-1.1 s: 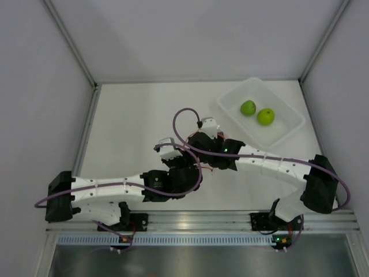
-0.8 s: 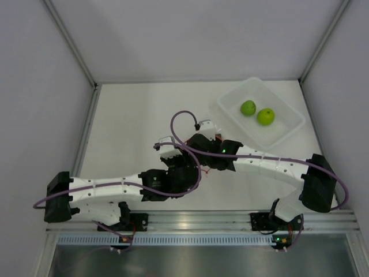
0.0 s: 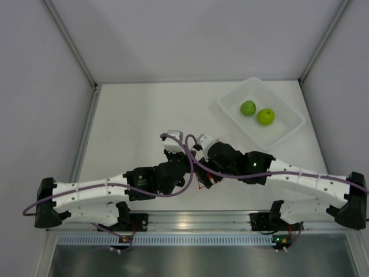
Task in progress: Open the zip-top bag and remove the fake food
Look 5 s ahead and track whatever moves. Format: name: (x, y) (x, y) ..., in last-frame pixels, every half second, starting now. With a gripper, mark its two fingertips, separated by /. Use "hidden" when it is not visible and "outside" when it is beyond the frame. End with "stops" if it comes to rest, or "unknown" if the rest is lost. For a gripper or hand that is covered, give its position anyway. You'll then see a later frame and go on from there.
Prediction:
clear zip-top bag with orange zipper: (204, 160) (205, 161) (205, 158) (204, 153) (196, 143) (170, 134) (157, 128) (140, 120) (143, 121) (149, 118) (147, 119)
red fake apple: (206, 170) (204, 169) (205, 162) (208, 149) (224, 118) (267, 114) (268, 128) (266, 134) (268, 134) stops
robot's left gripper: (194, 150)/(194, 150) (195, 150)/(195, 150) (193, 145)/(193, 145) (193, 146)/(193, 146) (184, 139)/(184, 139) (156, 127)/(156, 127) (144, 123)/(144, 123) (124, 106)/(124, 106) (148, 114)/(148, 114) (162, 118)/(171, 117) (150, 96)/(170, 91)
robot's right gripper: (199, 179)/(211, 166) (200, 179)/(210, 164) (201, 171)/(212, 156) (199, 158)/(212, 145) (211, 119)/(228, 113) (261, 116)/(279, 120) (259, 126)/(279, 130) (263, 117)/(284, 122) (260, 128)/(281, 131) (258, 135)/(278, 137) (262, 132)/(284, 134)

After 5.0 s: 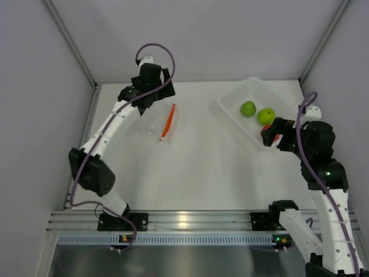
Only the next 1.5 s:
robot's left gripper: (150, 96)/(170, 91) (109, 128)/(132, 121) (86, 148)/(111, 144) (80, 157)/(106, 154)
robot's right gripper: (262, 132)/(284, 134) (277, 134)/(303, 135) (279, 146)/(305, 146) (286, 149)/(314, 150)

